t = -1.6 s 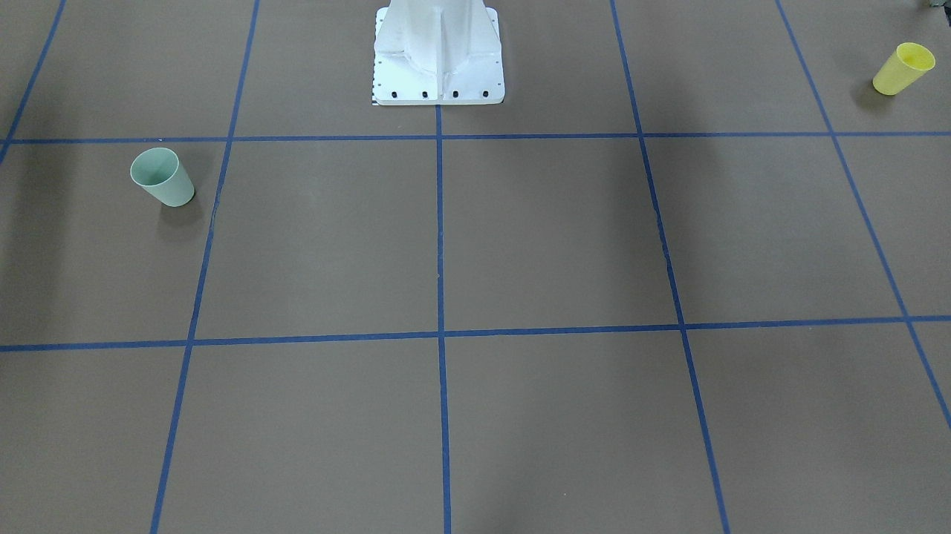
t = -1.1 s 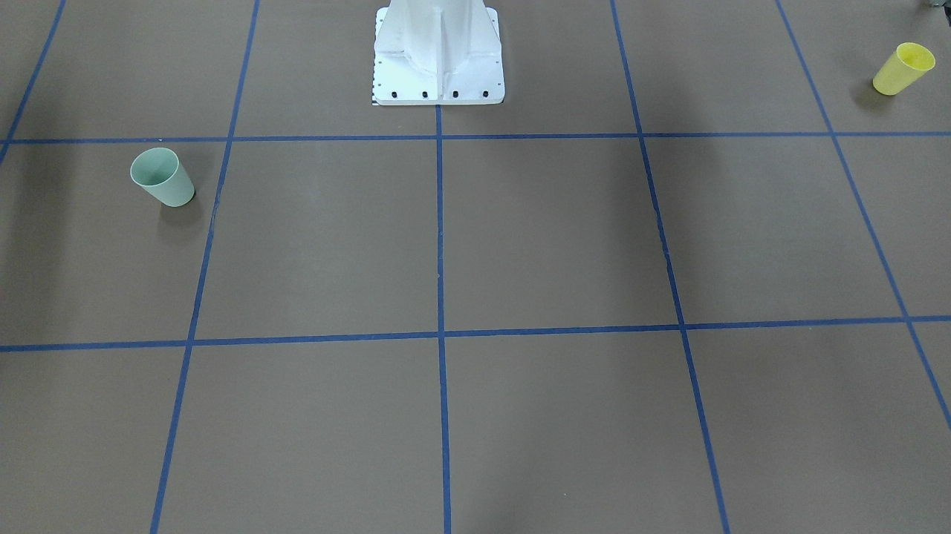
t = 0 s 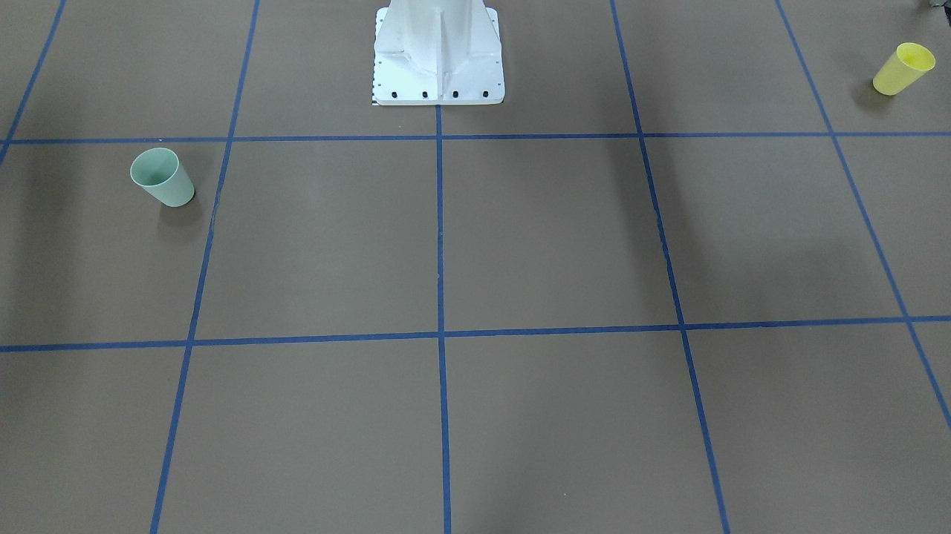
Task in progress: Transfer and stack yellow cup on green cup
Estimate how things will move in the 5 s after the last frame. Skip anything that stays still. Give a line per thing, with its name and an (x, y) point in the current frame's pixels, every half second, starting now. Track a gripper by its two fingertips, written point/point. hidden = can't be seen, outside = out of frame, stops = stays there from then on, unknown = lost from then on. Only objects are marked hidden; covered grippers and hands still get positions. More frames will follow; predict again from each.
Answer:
yellow cup: (903, 68) (903, 68) (903, 68) (903, 68) (903, 68) (903, 68) (903, 68) (903, 68) (903, 68) (906, 65) (918, 52)
robot's left gripper: outside outside outside/(935, 73) (900, 29)/(895, 77) (891, 49)/(899, 92) (893, 45)/(910, 83) (879, 50)/(899, 85) (879, 56)/(900, 89) (876, 52)/(899, 84) (892, 46)/(915, 78) (898, 46)/(920, 75)

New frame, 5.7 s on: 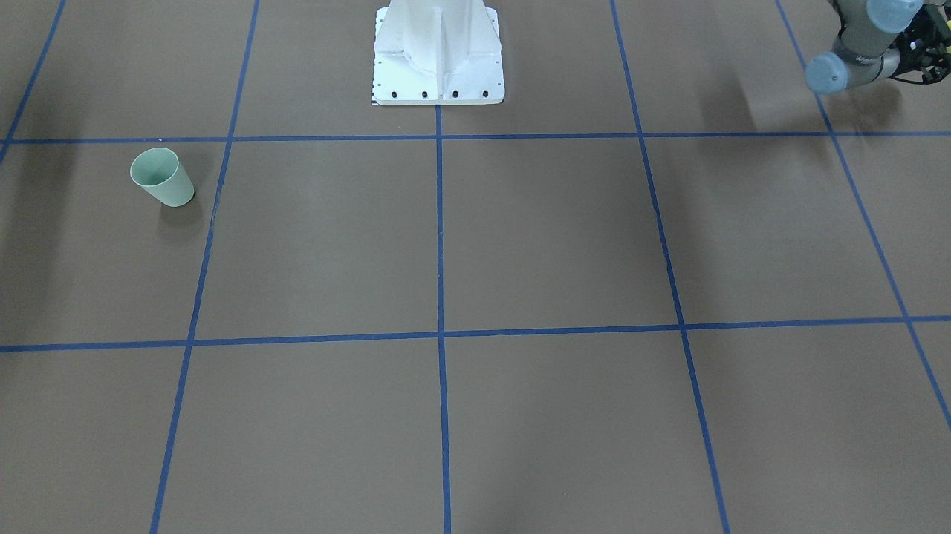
yellow cup: (936, 33) hidden hidden hidden hidden hidden hidden (673, 292) (582, 245) (490, 197) (465, 175)
robot's left gripper: (940, 21)/outside outside outside outside outside outside (862, 352)/(809, 337) (670, 312)/(628, 280) (556, 265)/(526, 227) (491, 220)/(470, 182) (465, 198)/(448, 158)
robot's right gripper: outside outside outside outside outside outside outside (29, 249)/outside (197, 260)/(135, 275) (332, 232)/(273, 251) (399, 193)/(345, 219)

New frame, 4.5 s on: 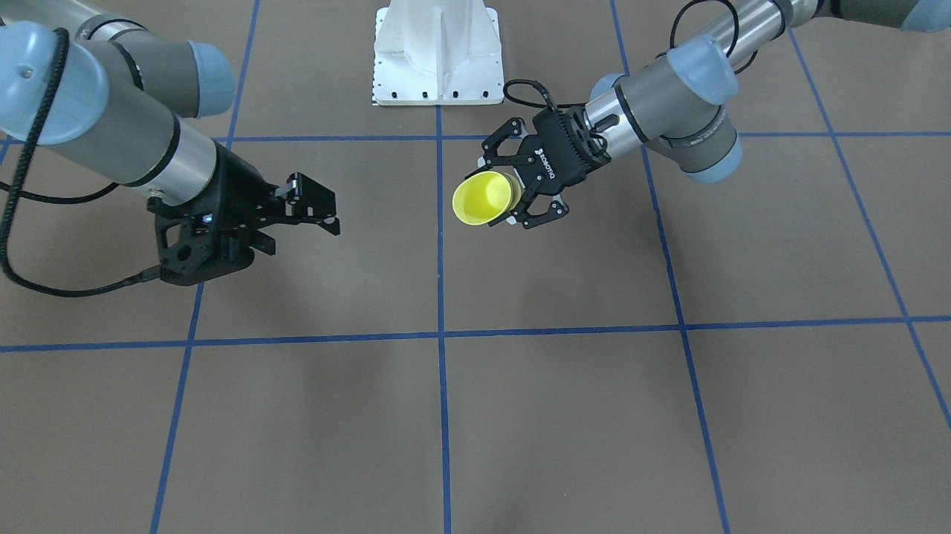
yellow cup: (487, 196) (464, 174) (447, 159) (440, 153) (434, 150) (432, 149) (430, 147) (428, 146) stops
robot's left gripper: (490, 219)/(469, 181) (464, 197)/(447, 158) (436, 179)/(420, 138) (430, 175)/(415, 133) (430, 176)/(415, 134) (430, 176)/(414, 134) (428, 175)/(414, 134) (425, 172)/(410, 130) stops
robot's right gripper: (335, 231)/(276, 250) (400, 192)/(346, 219) (421, 173)/(370, 204) (413, 168)/(366, 199) (406, 166)/(361, 195) (413, 159)/(372, 188) (418, 155)/(381, 181) (417, 157)/(386, 179) (415, 159)/(394, 174) (416, 157)/(399, 169) (408, 162)/(406, 164)

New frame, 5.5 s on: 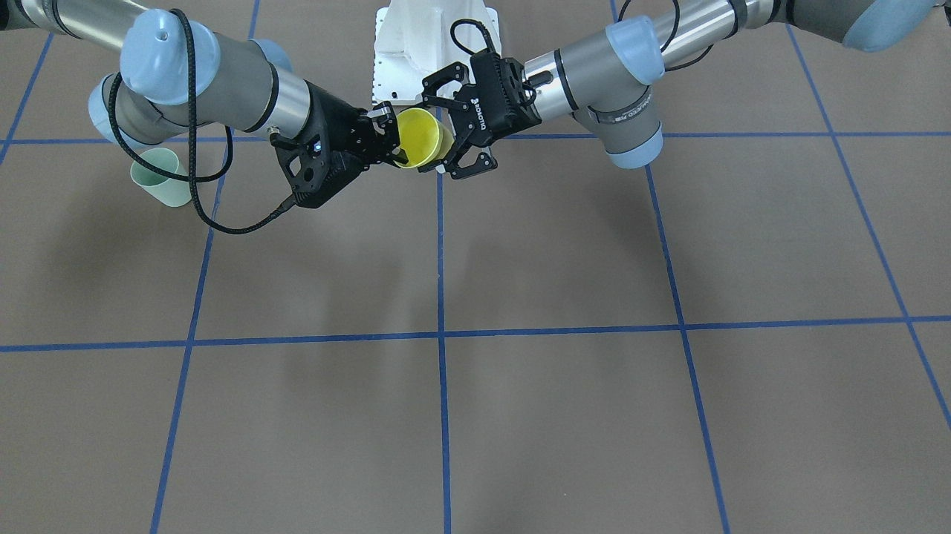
yellow cup: (422, 138) (376, 170) (331, 203) (284, 225) (233, 218) (183, 211) (155, 199) (147, 181) (139, 164) stops
robot's left gripper: (418, 165)/(403, 117) (424, 169)/(405, 110) (430, 175)/(408, 117) (495, 234)/(461, 182) (567, 279)/(523, 236) (662, 315)/(608, 282) (799, 340)/(734, 315) outside/(908, 295) outside stops
robot's right gripper: (406, 161)/(404, 162) (396, 158)/(393, 160) (343, 185)/(341, 187) (253, 253)/(251, 254) (178, 257)/(175, 258) (134, 219)/(131, 219) (102, 189)/(99, 189) (83, 173)/(80, 174) (101, 166)/(98, 167) (115, 168)/(112, 169) (121, 168)/(119, 169)

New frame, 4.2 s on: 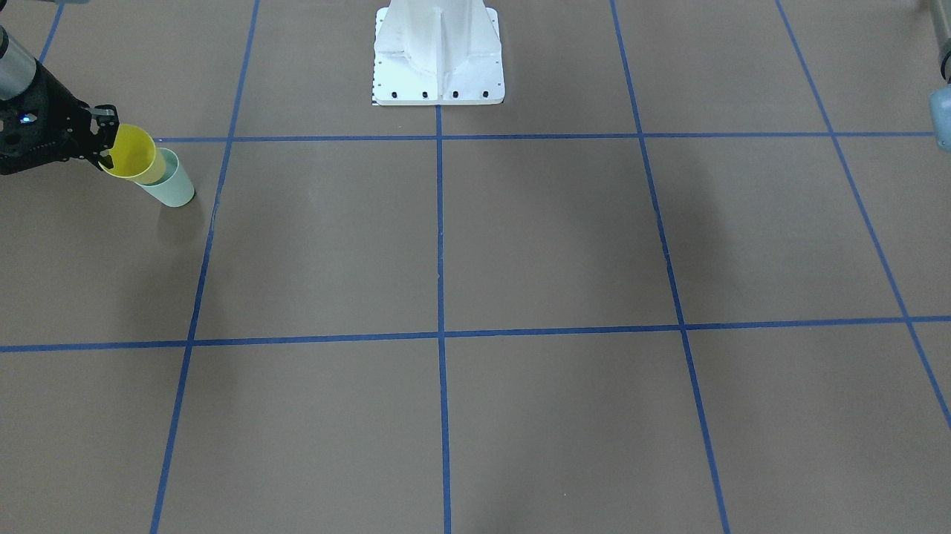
yellow cup: (135, 156) (139, 158) (143, 161) (147, 164) (153, 169) stops
robot's right gripper: (110, 167)/(107, 167) (118, 168)/(116, 168) (122, 170)/(120, 170) (120, 174)/(118, 175) (118, 176)/(115, 177) (131, 171)/(102, 179) (114, 164)/(49, 179) outside outside outside outside

